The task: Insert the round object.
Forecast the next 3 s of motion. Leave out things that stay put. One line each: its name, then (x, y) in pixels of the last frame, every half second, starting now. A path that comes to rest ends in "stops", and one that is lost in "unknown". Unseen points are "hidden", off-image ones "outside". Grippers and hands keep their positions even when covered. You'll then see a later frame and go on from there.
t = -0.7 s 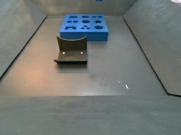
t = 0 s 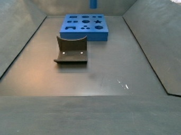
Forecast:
blue cylindrical peg: (93, 4) (87, 6) (83, 9) (84, 10) (86, 11) stops

